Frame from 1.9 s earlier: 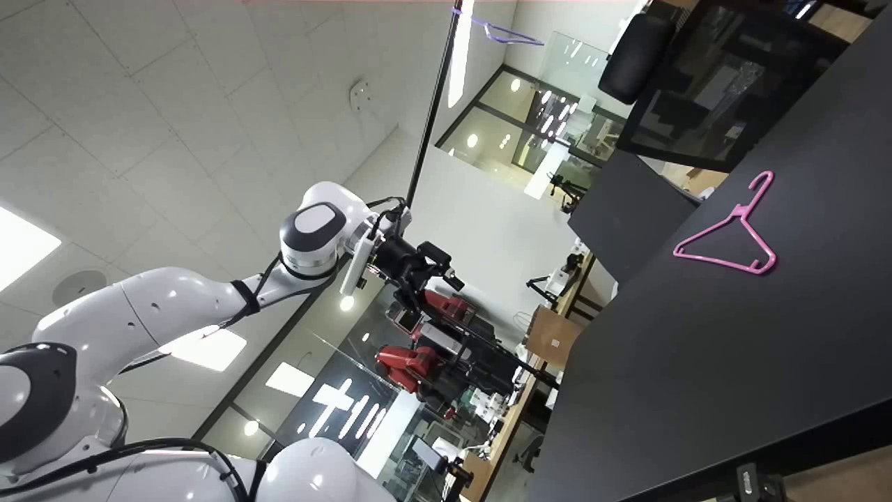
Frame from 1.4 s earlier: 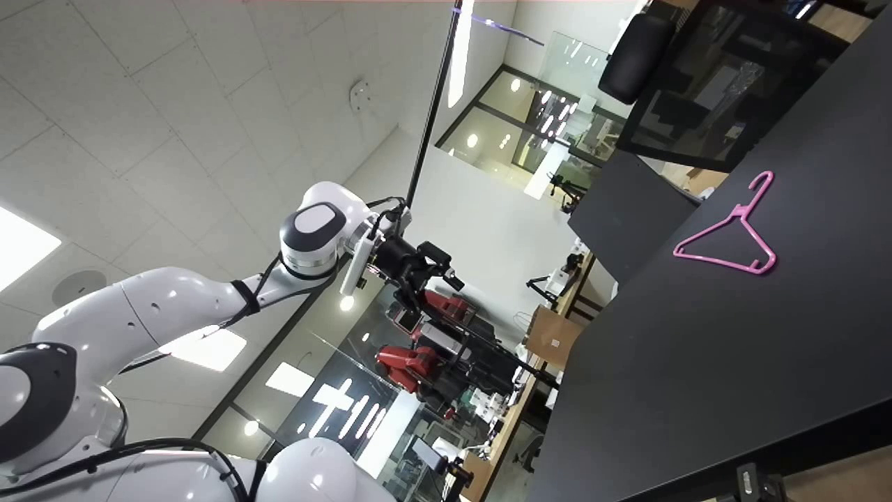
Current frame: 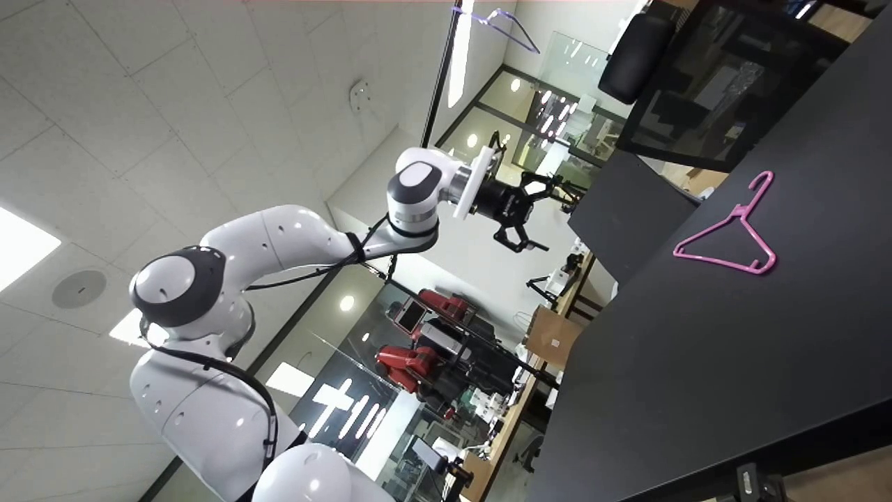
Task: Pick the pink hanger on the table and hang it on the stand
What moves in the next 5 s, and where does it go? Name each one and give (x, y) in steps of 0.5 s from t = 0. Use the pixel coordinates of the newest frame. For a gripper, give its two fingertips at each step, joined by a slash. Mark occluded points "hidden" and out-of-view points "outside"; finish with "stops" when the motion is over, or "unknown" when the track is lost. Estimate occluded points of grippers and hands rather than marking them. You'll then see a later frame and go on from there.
pink hanger: (734, 233) (734, 233) (734, 233) (734, 233) (734, 233) (735, 233) (735, 233) (729, 228) (682, 204) (608, 186) (560, 159)
gripper: (570, 204)/(550, 246) (613, 190)/(592, 230) (662, 223)/(638, 261) (673, 227)/(648, 265) (687, 225)/(662, 264) (723, 240)/(698, 275) (720, 251)/(710, 266) (713, 256)/(710, 259) (665, 234)/(664, 238) (608, 214)/(608, 218) (566, 179)/(568, 182)

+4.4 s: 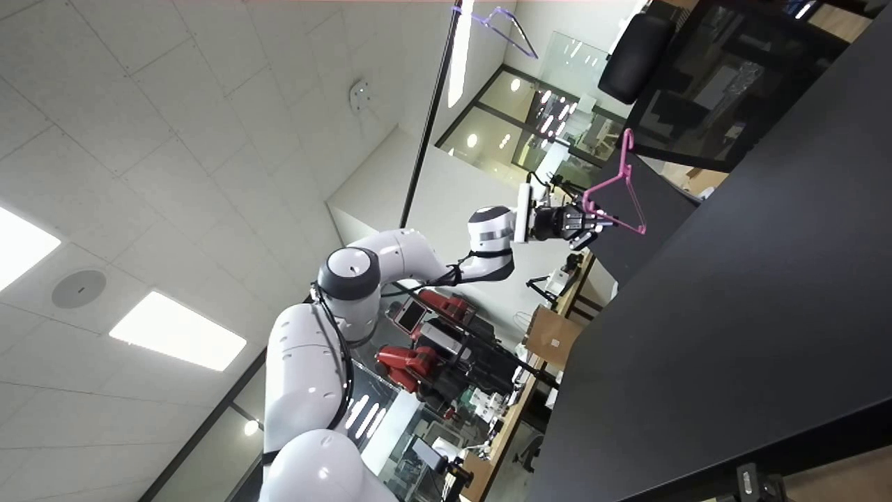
pink hanger: (617, 191) (570, 164) (535, 149) (508, 135) (492, 123) (482, 120) (485, 123) (484, 123) (475, 120) (464, 116) (464, 115)
gripper: (617, 219)/(617, 223) (575, 186)/(576, 189) (537, 161)/(539, 163) (516, 145)/(519, 146) (503, 132)/(505, 134) (500, 130)/(503, 132) (508, 137)/(510, 139) (508, 138)/(510, 140) (495, 133)/(498, 135) (486, 127)/(489, 128) (486, 126)/(489, 127)

